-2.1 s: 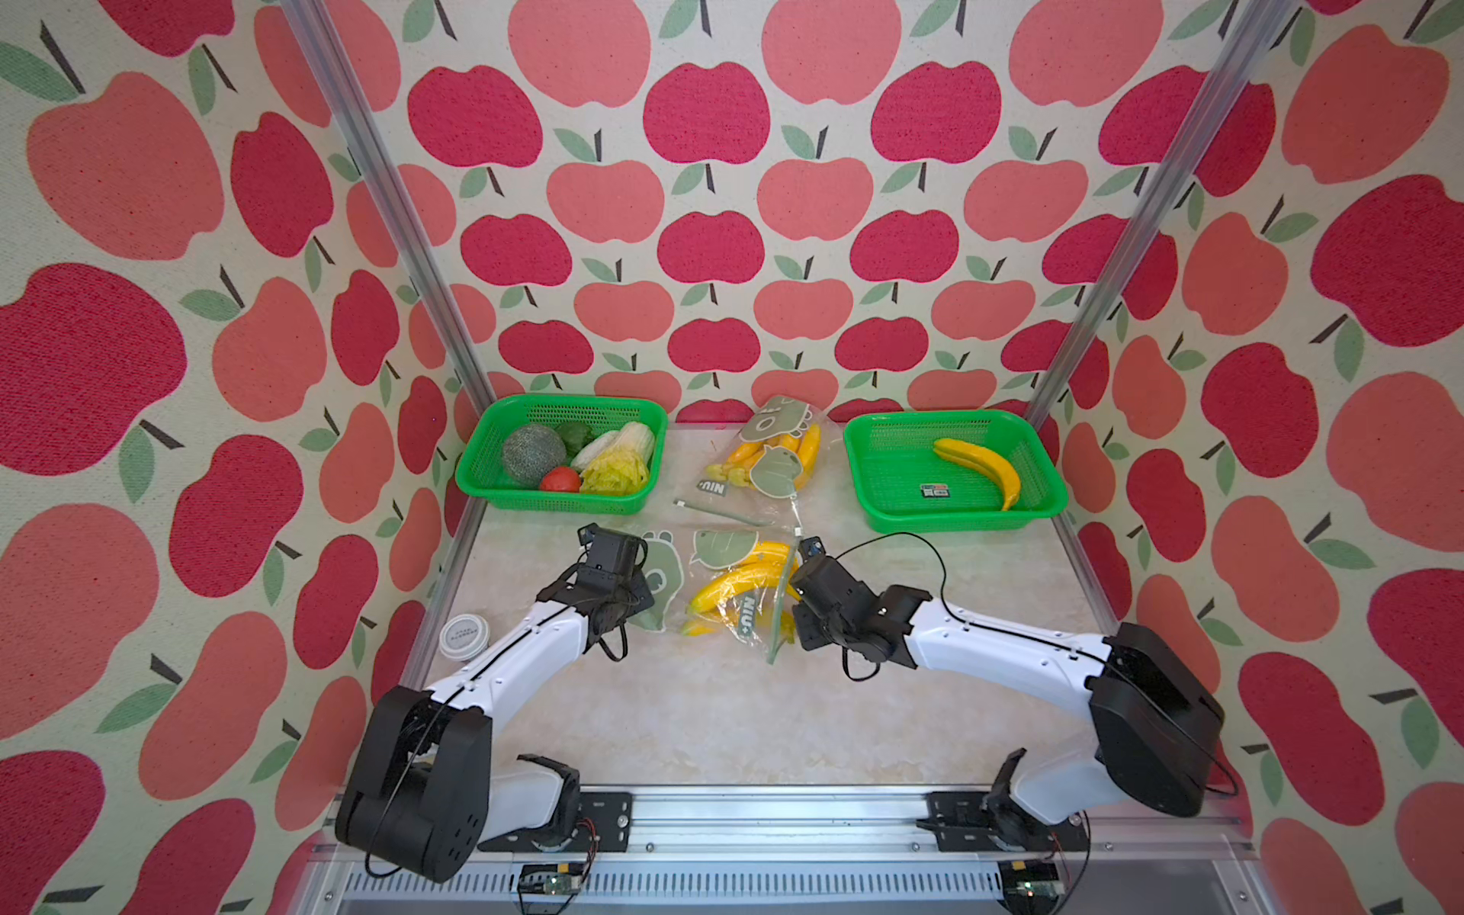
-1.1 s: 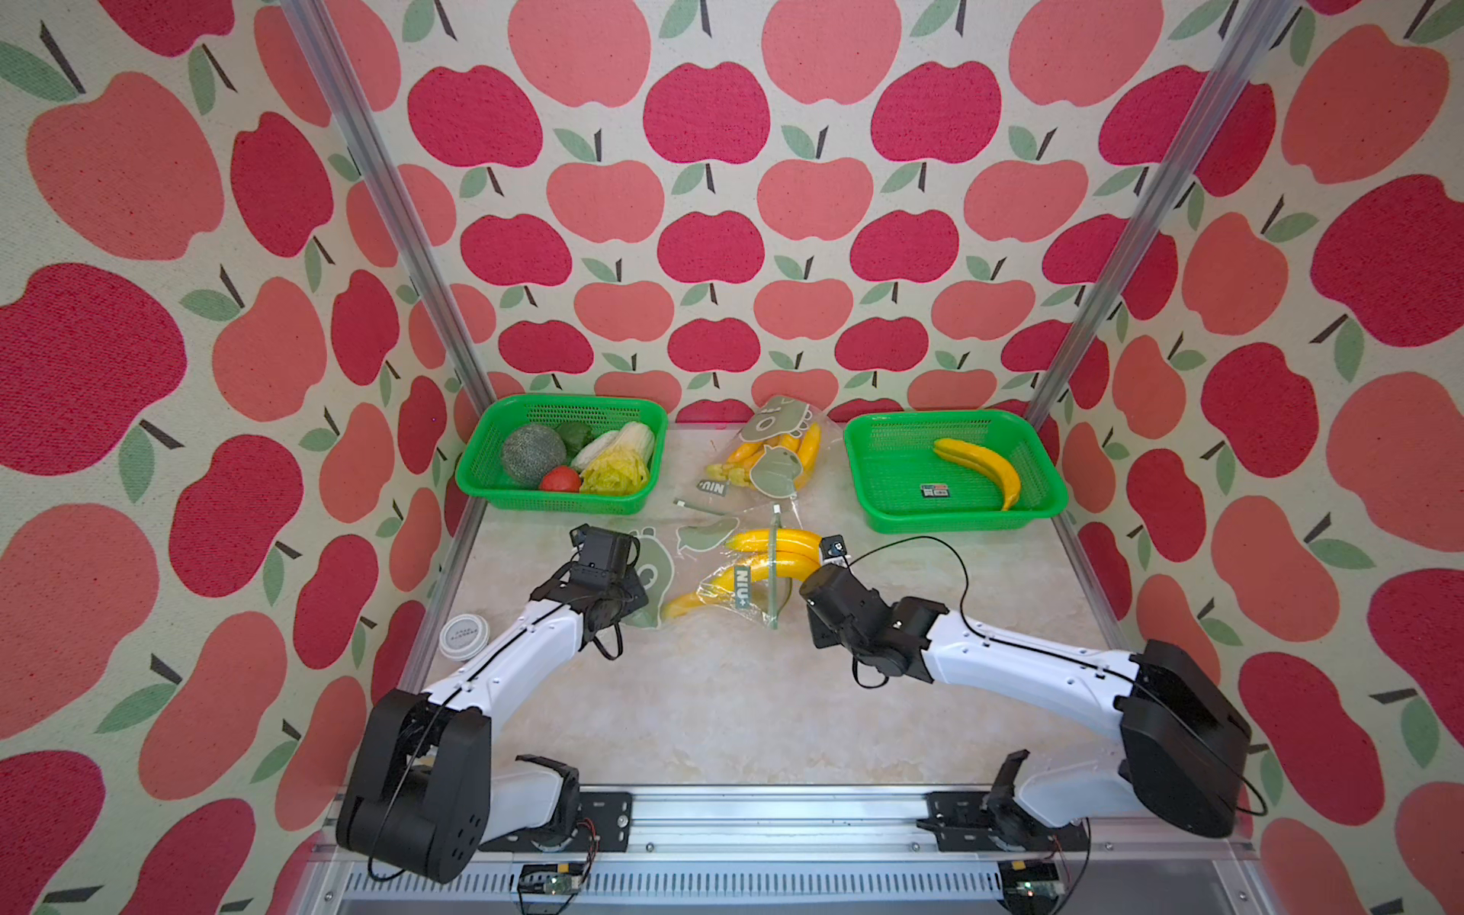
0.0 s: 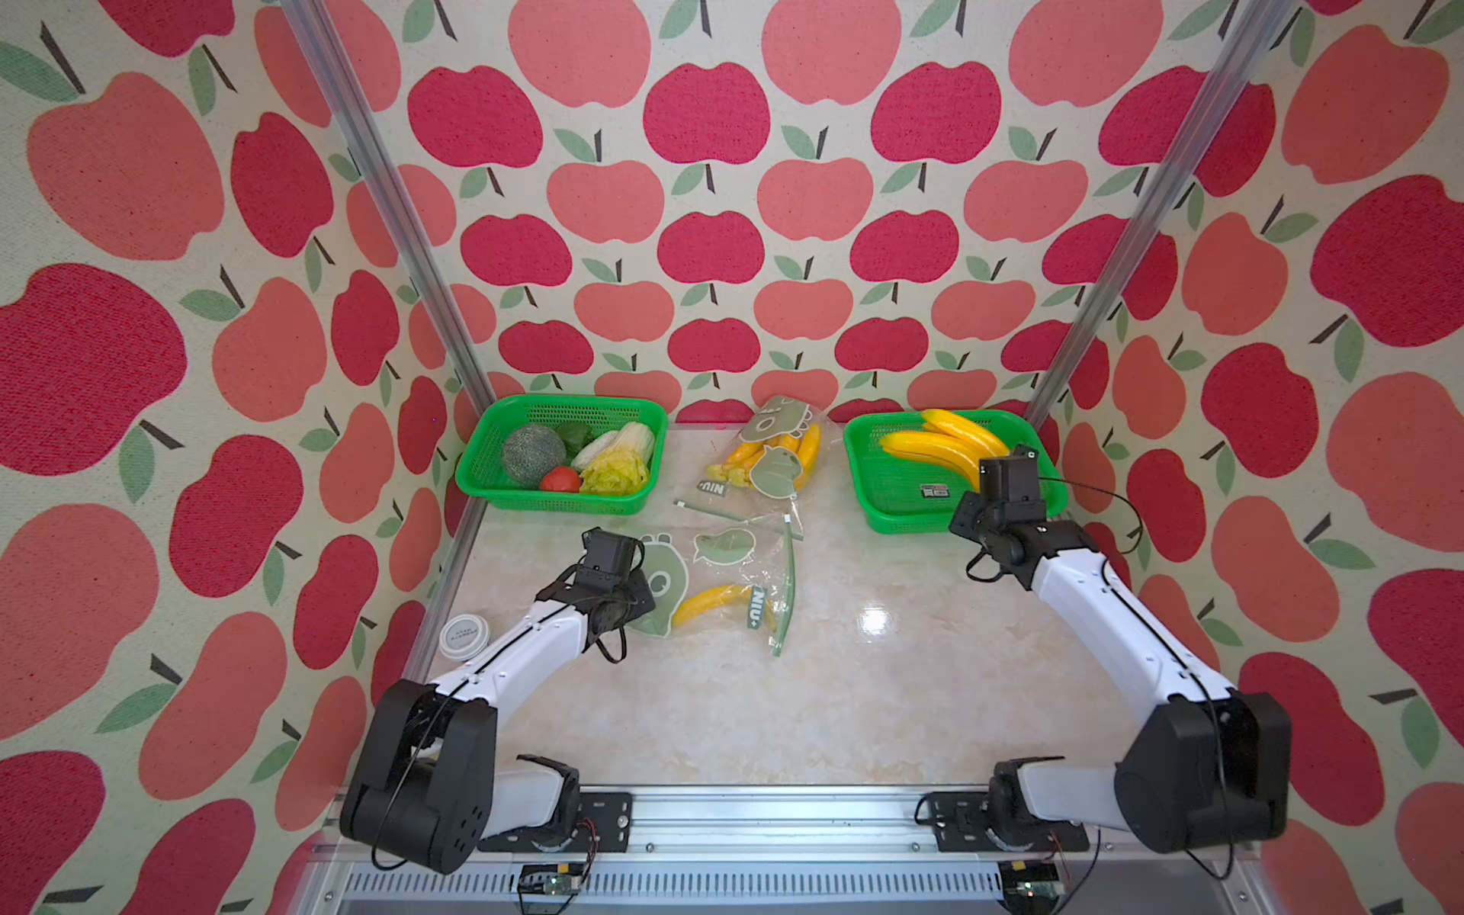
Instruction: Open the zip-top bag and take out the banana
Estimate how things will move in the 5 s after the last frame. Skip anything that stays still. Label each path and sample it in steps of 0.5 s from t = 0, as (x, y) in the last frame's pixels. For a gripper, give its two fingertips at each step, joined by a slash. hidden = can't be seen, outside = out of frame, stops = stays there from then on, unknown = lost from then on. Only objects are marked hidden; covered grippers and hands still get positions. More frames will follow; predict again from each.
single yellow banana: (714, 602) (717, 600) (721, 602) (721, 602) (721, 599) (718, 599) (718, 599) (718, 597) (718, 597) (725, 588) (778, 583)
robot's right gripper: (973, 511)/(985, 516) (977, 489)/(987, 493) (972, 495)/(982, 500) (959, 481)/(989, 494) (856, 550)/(880, 552) (790, 605)/(811, 597) (765, 611)/(785, 599) (753, 611)/(775, 598) (763, 610)/(774, 603) (774, 605)/(784, 599) (820, 605)/(832, 601)

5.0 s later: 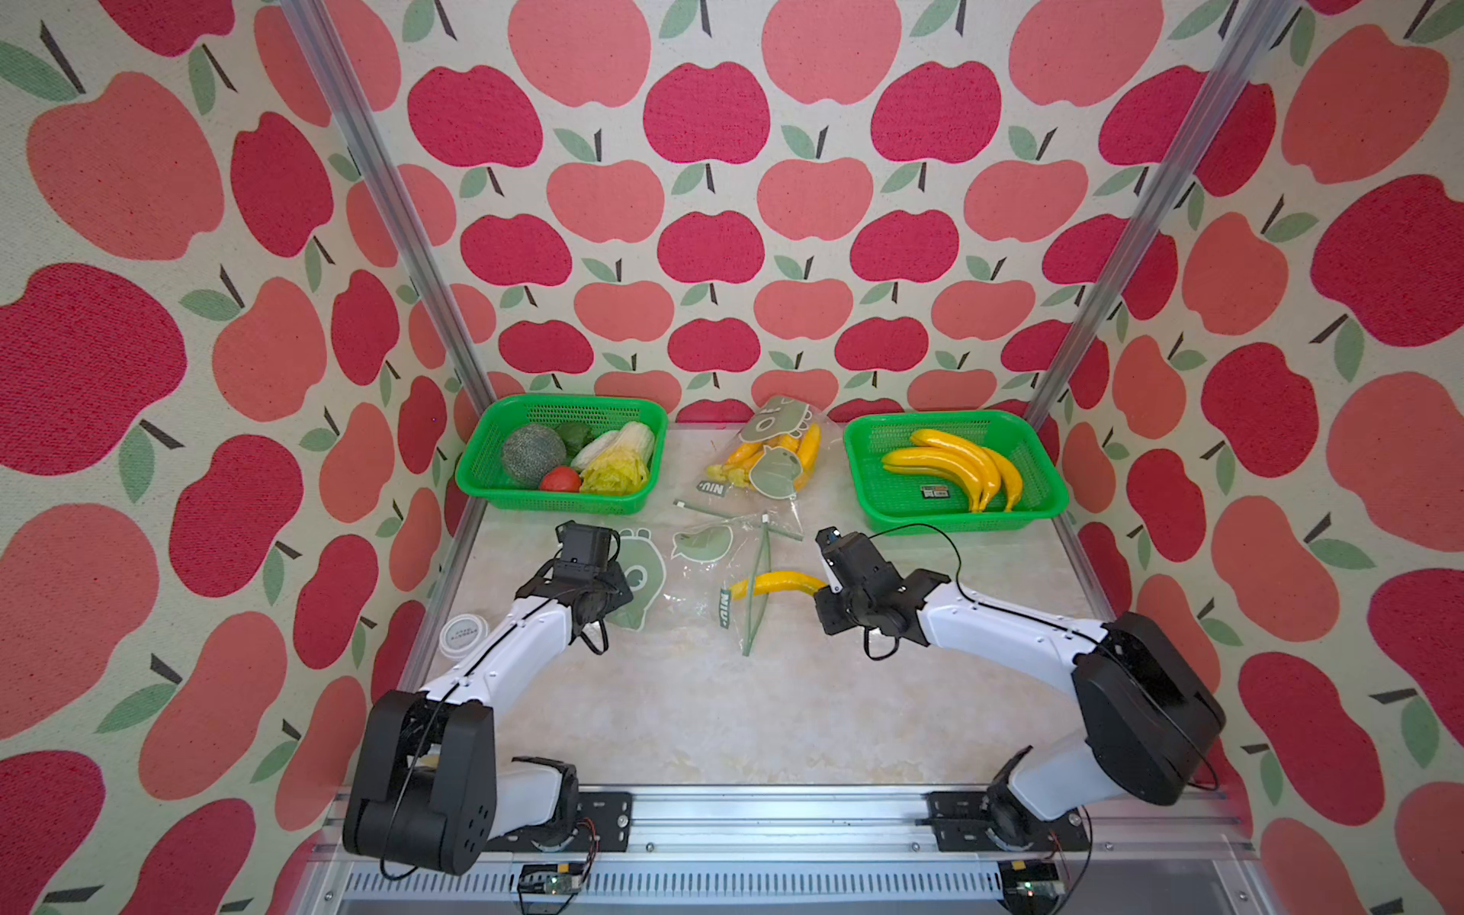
clear zip-top bag with green print: (689, 581) (675, 576) (683, 581) (695, 587) (723, 597) (796, 622) (920, 613) (970, 630) (1013, 661) (1041, 640) (1061, 640)
single yellow banana: (778, 583) (865, 526) (918, 451) (911, 454) (901, 485) stops
robot's left gripper: (607, 591)/(608, 591) (597, 598)/(598, 598) (607, 599)/(608, 598) (617, 597)/(618, 596) (646, 597)/(647, 597) (714, 593)/(715, 593) (834, 583)/(835, 583) (897, 585)/(898, 585) (934, 626)/(935, 627) (952, 577)/(967, 587) (889, 546)/(935, 575)
robot's right gripper: (820, 605)/(832, 601) (904, 563)/(918, 564) (956, 493)/(969, 497) (939, 492)/(951, 495) (936, 478)/(965, 485) (914, 524)/(946, 536) (968, 567)/(1002, 587) (968, 584)/(1002, 607) (986, 597)/(1018, 625) (990, 628)/(1021, 659) (1027, 638)/(1045, 678)

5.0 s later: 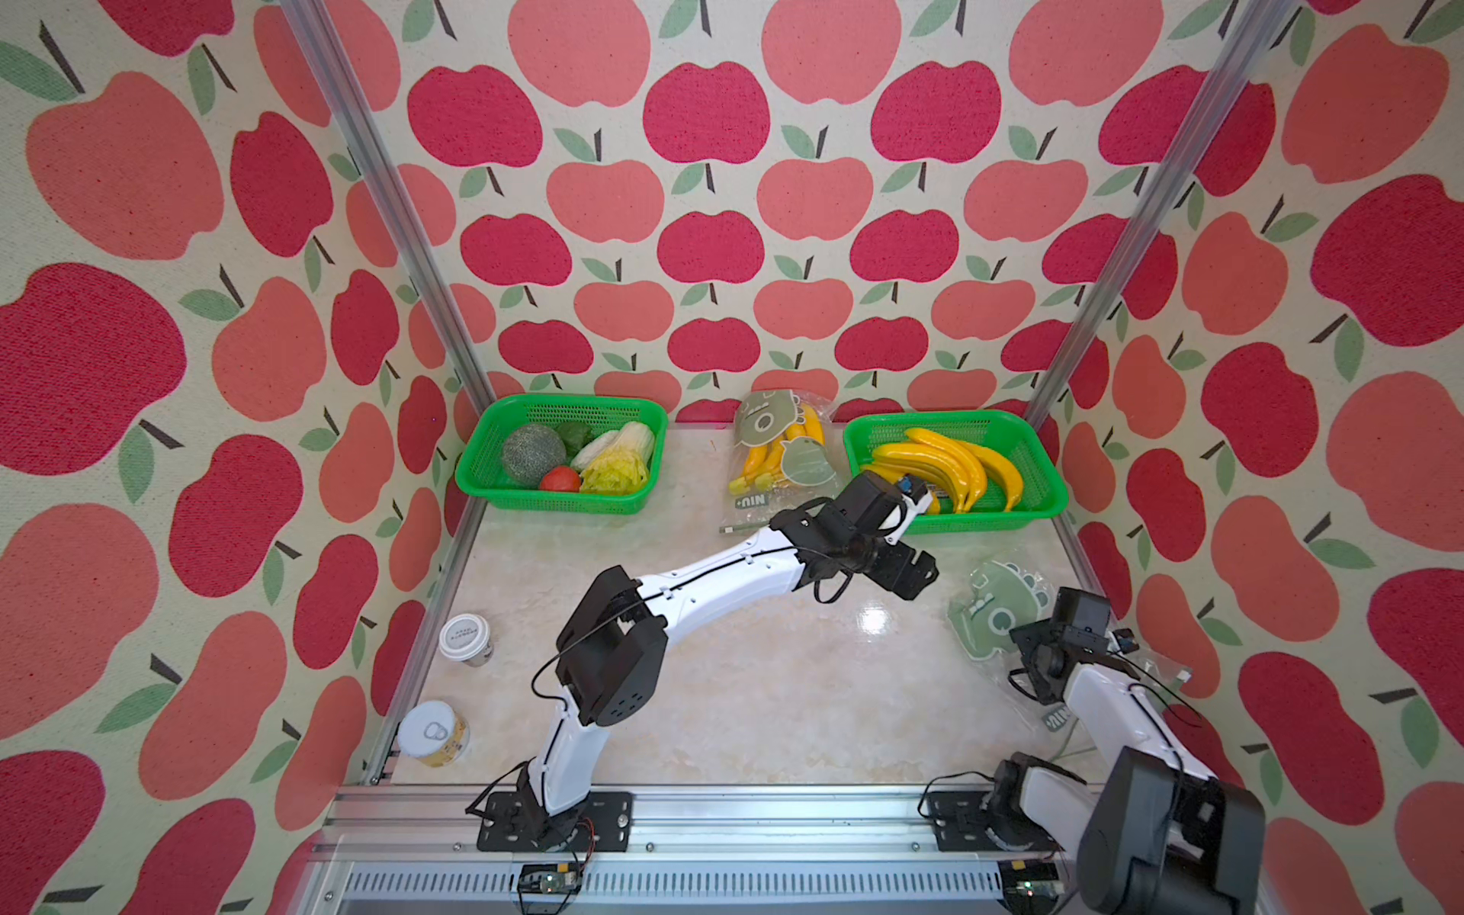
clear zip-top bag with green print: (785, 460) (785, 460) (785, 460) (785, 460) (778, 471) (765, 494) (758, 518) (753, 542) stops
bunch of yellow bananas: (775, 448) (775, 448) (775, 448) (775, 448) (770, 458) (755, 482) (748, 505) (746, 526) stops
robot's left gripper: (889, 546)/(935, 575) (756, 520)/(806, 532) (705, 521)/(750, 523) (720, 514)/(745, 514) (734, 520)/(735, 520) (721, 549)/(722, 549) (736, 603)/(738, 603) (728, 638)/(744, 636) (724, 630)/(750, 623) (727, 626)/(753, 616) (738, 631)/(748, 626)
robot's right gripper: (1027, 638)/(1045, 678) (1055, 590)/(1071, 632) (948, 557)/(981, 582) (885, 572)/(920, 588) (875, 577)/(911, 592) (848, 586)/(883, 597) (814, 583)/(844, 594) (790, 591)/(814, 604) (788, 599)/(798, 607) (781, 590)/(785, 594) (780, 594)/(783, 597)

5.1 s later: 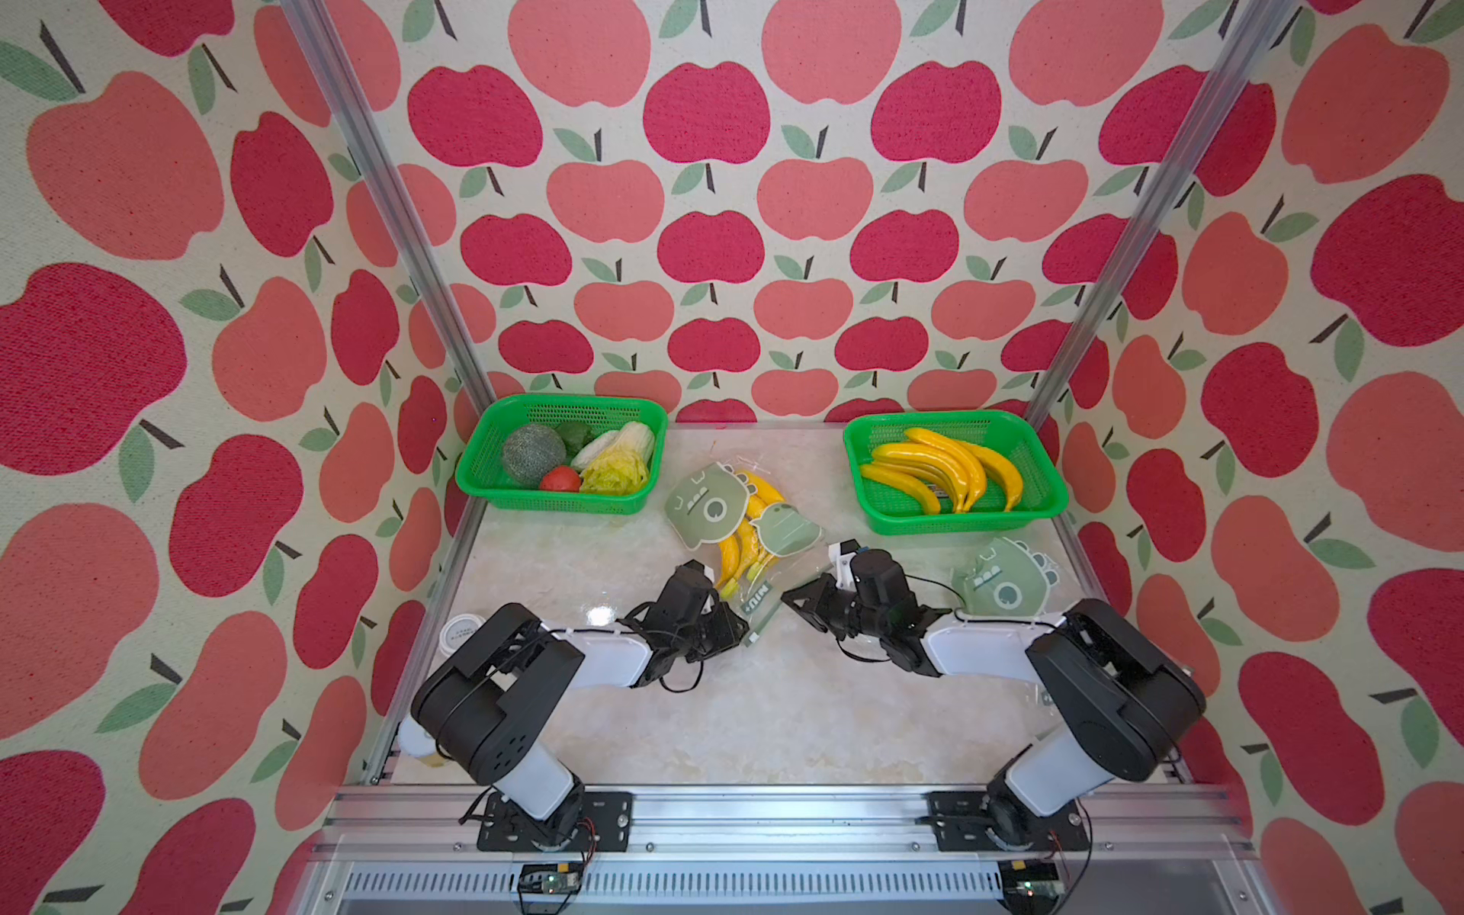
robot's left gripper: (740, 631)/(748, 627) (747, 627)/(748, 627) (757, 618)/(758, 617) (759, 619)/(760, 619) (765, 620)/(765, 620) (768, 616)/(769, 616) (773, 610)/(774, 610) (774, 609)/(775, 609) (761, 618)/(762, 618) (743, 630)/(744, 630) (728, 644)/(729, 644)
robot's right gripper: (782, 597)/(785, 600) (777, 611)/(786, 620) (762, 623)/(770, 631) (764, 621)/(768, 625) (772, 620)/(775, 623) (778, 612)/(781, 614) (785, 604)/(788, 606) (800, 593)/(803, 596) (819, 583)/(822, 585) (841, 572)/(843, 575) (854, 575)/(856, 578)

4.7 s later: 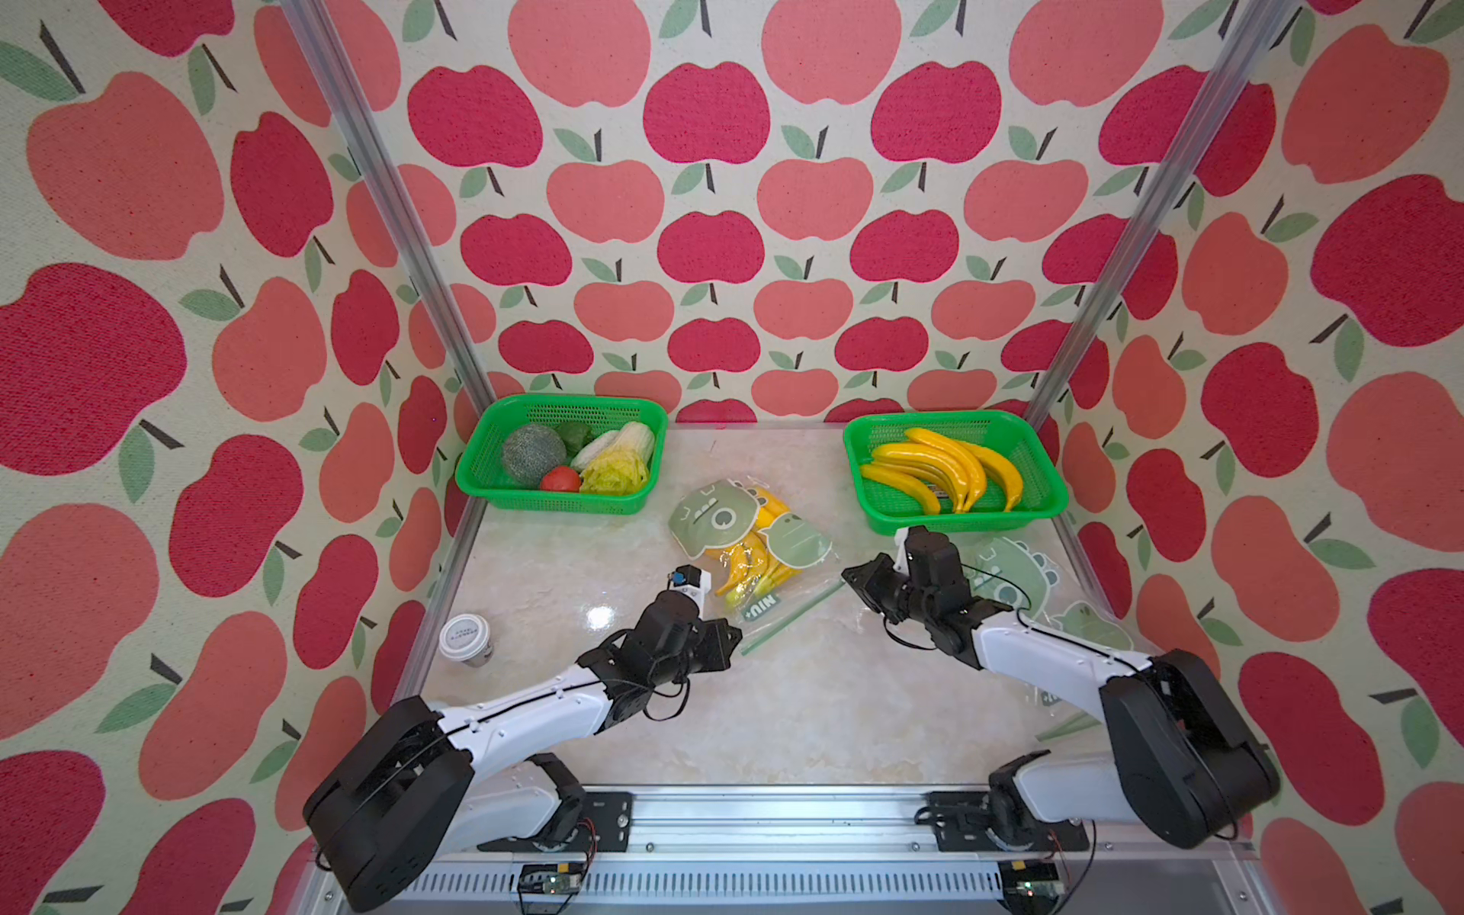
clear zip-top bag with green print: (757, 556) (754, 564) (754, 577) (754, 586) (754, 586) (756, 586) (757, 586) (756, 578) stops
robot's left gripper: (738, 635)/(739, 635) (726, 647)/(727, 647) (727, 656)/(728, 656) (736, 678)/(754, 679) (741, 640)/(794, 674) (759, 627)/(801, 669) (761, 630)/(788, 658) (775, 641)/(777, 643) (788, 599)/(789, 600) (795, 601)/(797, 602) (747, 563)/(798, 585)
robot's right gripper: (845, 572)/(848, 575) (856, 574)/(859, 577) (858, 576)/(861, 579) (845, 589)/(860, 601) (875, 587)/(894, 599) (892, 588)/(913, 600) (892, 592)/(913, 605) (888, 594)/(908, 606) (823, 607)/(839, 611) (784, 595)/(801, 597) (811, 579)/(830, 587)

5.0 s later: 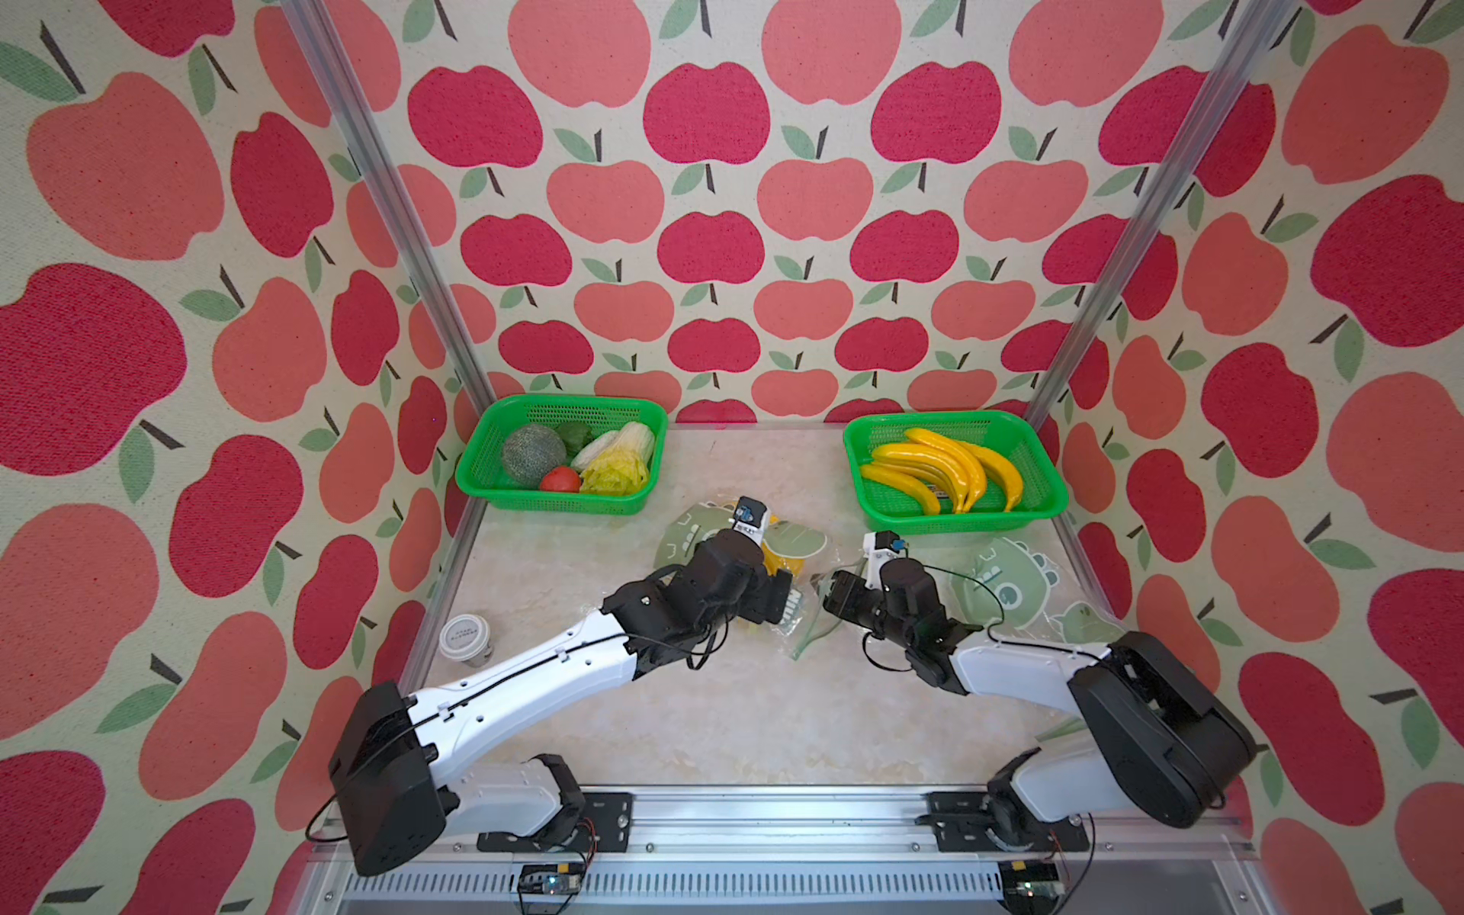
robot's left gripper: (734, 555)/(788, 575) (650, 556)/(698, 549) (683, 555)/(706, 552) (686, 559)/(701, 557) stops
robot's right gripper: (812, 579)/(831, 587) (811, 582)/(831, 590) (789, 580)/(813, 587) (793, 577)/(817, 582) (796, 578)/(817, 582) (794, 582)/(816, 586) (797, 585)/(820, 588) (790, 615)/(805, 617) (774, 619)/(792, 621) (774, 619)/(786, 618) (782, 615)/(801, 614)

